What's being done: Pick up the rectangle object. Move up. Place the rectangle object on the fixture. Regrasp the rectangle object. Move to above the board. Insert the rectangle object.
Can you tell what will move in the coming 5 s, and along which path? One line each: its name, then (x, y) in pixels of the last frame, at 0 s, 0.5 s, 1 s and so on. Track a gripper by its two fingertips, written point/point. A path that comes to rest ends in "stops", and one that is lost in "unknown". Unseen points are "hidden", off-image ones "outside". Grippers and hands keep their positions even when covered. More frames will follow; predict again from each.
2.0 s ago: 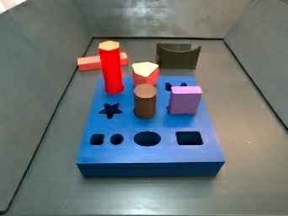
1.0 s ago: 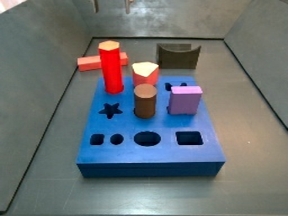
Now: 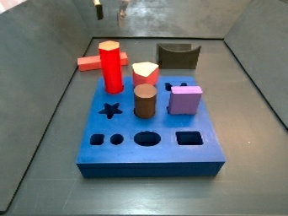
salmon red rectangular block: (103, 62) (103, 62) (103, 62) (103, 62) (103, 62) (103, 62) (103, 61) (103, 61) (102, 58) (102, 54) (100, 41)
gripper: (122, 26)/(102, 20) (118, 35)/(107, 27) (111, 47)/(106, 36) (107, 59)/(104, 47) (107, 66)/(104, 53) (106, 71)/(104, 58) (105, 68)/(104, 60) (105, 68)/(104, 62) (105, 67)/(104, 61) (104, 61)/(103, 56) (103, 49)/(102, 44)

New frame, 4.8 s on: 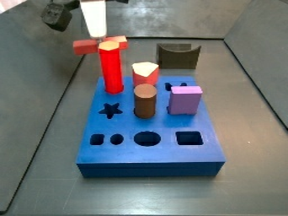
salmon red rectangular block: (100, 46) (100, 35) (97, 18) (103, 11) (109, 4) (118, 0) (132, 0) (148, 0) (160, 0) (168, 1) (176, 4)
gripper: (103, 52)/(102, 47) (102, 41)/(101, 36) (100, 25)/(99, 21) (96, 7)/(95, 3) (114, 1)/outside outside outside (158, 1)/(143, 3) (168, 4)/(153, 5) (177, 5)/(162, 6) (186, 5)/(172, 6)

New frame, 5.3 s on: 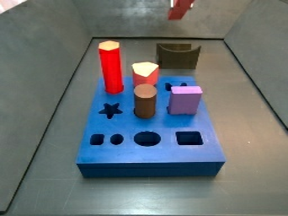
salmon red rectangular block: (181, 5) (181, 22) (180, 38) (180, 45) stops
gripper: (189, 9)/(175, 10) (186, 33)/(173, 33) (186, 49)/(174, 49) (193, 50)/(167, 49) (198, 31)/(170, 30) (204, 12)/(173, 10) outside outside outside outside outside

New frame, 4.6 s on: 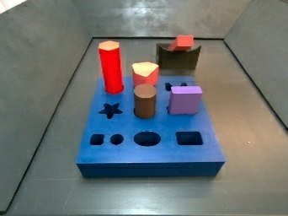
salmon red rectangular block: (180, 46) (180, 46) (180, 46) (180, 46) (182, 42) (183, 39) (194, 14) (200, 1) (193, 0) (164, 0) (140, 0)
gripper: outside outside outside (202, 11)/(171, 9) (198, 34)/(169, 34) (191, 40)/(178, 40) (203, 10)/(189, 12) outside outside outside outside

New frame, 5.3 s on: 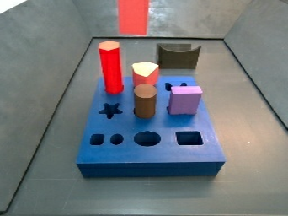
salmon red rectangular block: (133, 0) (129, 1) (148, 11) (162, 39) (171, 80) (182, 97) (207, 96) (217, 85) (212, 73) (209, 75) (205, 83)
gripper: outside outside outside outside (196, 54)/(155, 52) (204, 68)/(161, 69) (232, 68)/(189, 67) (241, 58)/(203, 58) (233, 48)/(200, 48) (231, 47)/(199, 48) (222, 68)/(193, 68)

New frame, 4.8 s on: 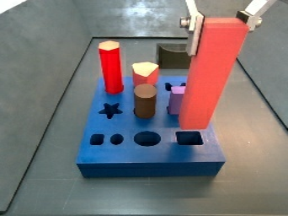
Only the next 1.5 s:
salmon red rectangular block: (207, 77) (202, 92) (196, 107) (192, 119)
gripper: (227, 53)/(196, 54) (213, 90)/(185, 91) (206, 100)/(180, 102) (207, 100)/(180, 101)

